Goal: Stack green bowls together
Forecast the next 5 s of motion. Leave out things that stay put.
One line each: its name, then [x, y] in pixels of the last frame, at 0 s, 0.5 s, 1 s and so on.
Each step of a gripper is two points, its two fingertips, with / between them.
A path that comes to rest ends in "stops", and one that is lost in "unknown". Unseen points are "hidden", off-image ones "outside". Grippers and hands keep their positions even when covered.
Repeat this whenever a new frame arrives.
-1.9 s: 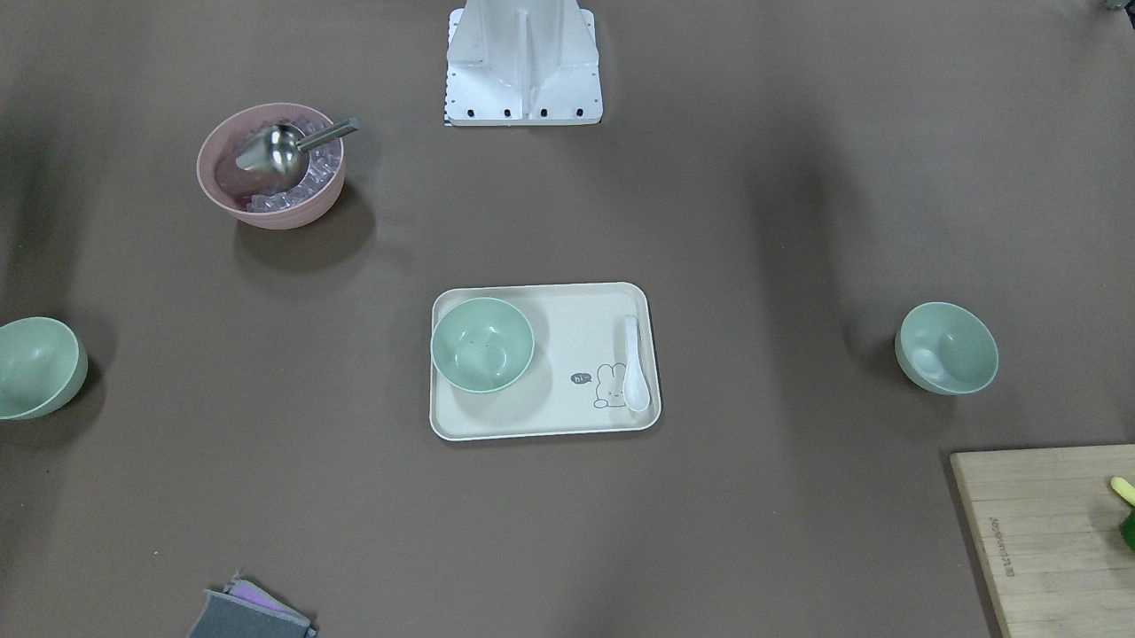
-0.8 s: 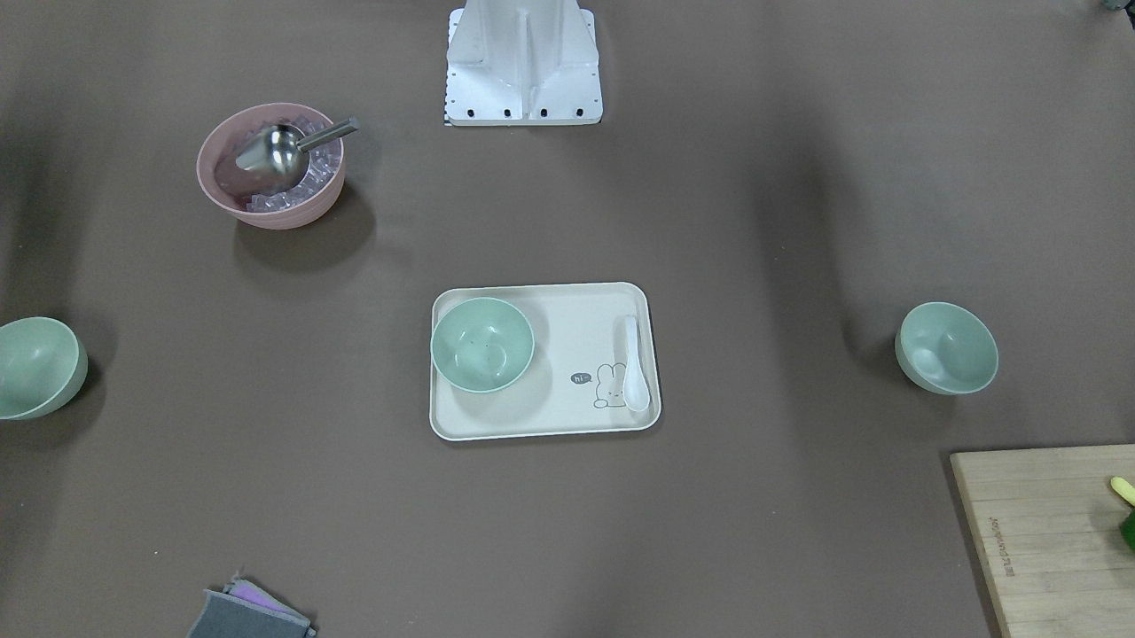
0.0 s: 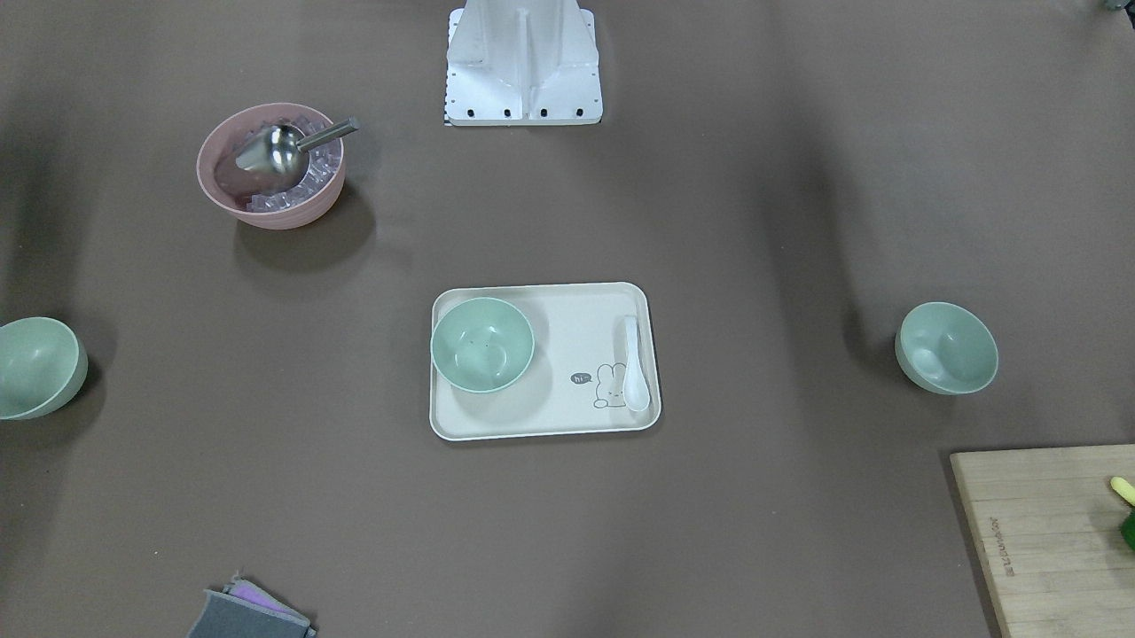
green bowl: [947, 347] [947, 347] [947, 347] [947, 347] [947, 347] [938, 346] [910, 340] [887, 329] [865, 317] [856, 306] [847, 295]
robot's left gripper: outside outside outside [1126, 306]/[1059, 302] [1037, 364]/[978, 364] [1000, 370]/[963, 369] [948, 337]/[946, 337] [933, 327]/[931, 327] [910, 316]/[907, 316] [898, 305]/[895, 305] [893, 295]/[890, 296]
robot's right gripper: outside outside outside outside outside outside outside outside outside [4, 366]/outside [11, 370]/outside

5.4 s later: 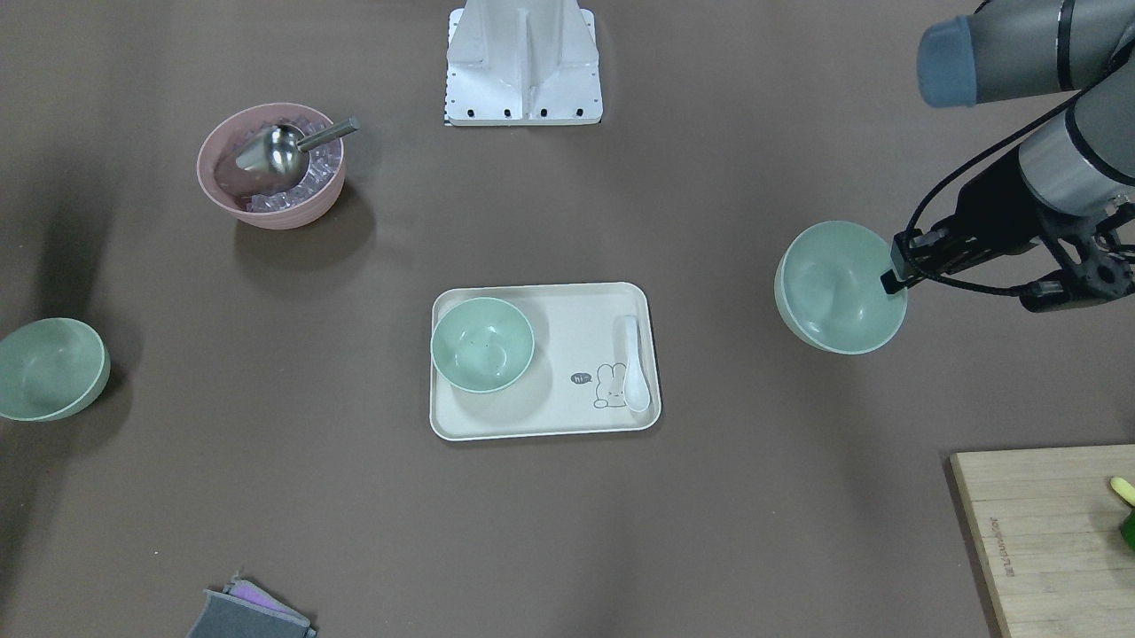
green bowl: [841, 287] [704, 290] [611, 300] [544, 314] [485, 327] [480, 330] stops
green bowl: [50, 369] [57, 371] [60, 373] [59, 376] [58, 378] [58, 379] [57, 381] [110, 375] [167, 369] [275, 351] [384, 334]
robot's left gripper: [886, 286]/[883, 286] [759, 279]/[756, 280] [631, 306]/[629, 307] [567, 325]/[564, 326] [538, 319]/[535, 319] [527, 319]/[525, 319] [527, 323]/[524, 324] [557, 332]/[523, 339] [666, 320]/[599, 330] [761, 308]/[692, 315] [775, 308]/[706, 315]
robot's right gripper: [10, 372]/[7, 373] [21, 371]/[18, 371] [23, 379]/[20, 380] [22, 380]/[18, 380] [22, 380]/[19, 380] [22, 381]/[19, 381] [18, 382]/[16, 382] [21, 381]/[18, 381] [128, 371]/[125, 371] [336, 339]/[333, 340] [410, 322]/[407, 322]

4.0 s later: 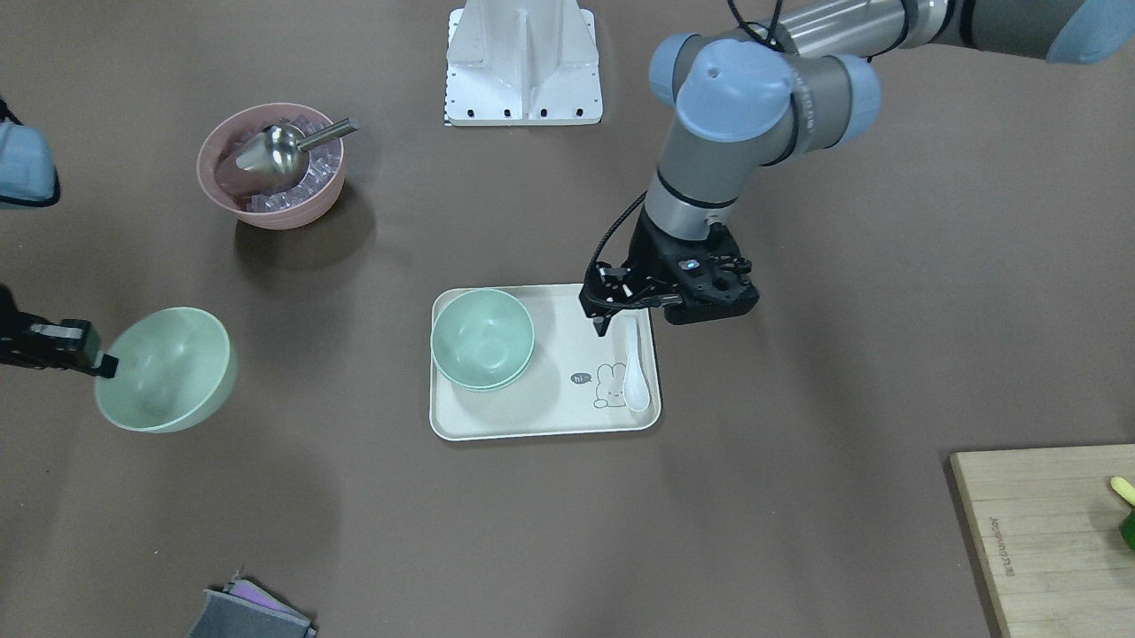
green bowl: [167, 369] [275, 351] [384, 334] [468, 322] [473, 328] [478, 334] stops
robot's left gripper: [666, 320]/[599, 330] [761, 308]/[692, 315] [775, 308]/[706, 315] [777, 308]/[708, 315] [777, 308]/[709, 316] [779, 310]/[711, 319] [784, 311]/[716, 321] [868, 311]/[798, 316] [1089, 306]/[1012, 304] outside outside
robot's right gripper: [128, 371]/[125, 371] [336, 339]/[333, 340] [410, 322]/[407, 322] [428, 328]/[425, 328] [437, 328]/[434, 329] [439, 332]/[435, 332] [458, 332]/[402, 337] [322, 360]/[249, 363] [43, 356]/outside outside outside

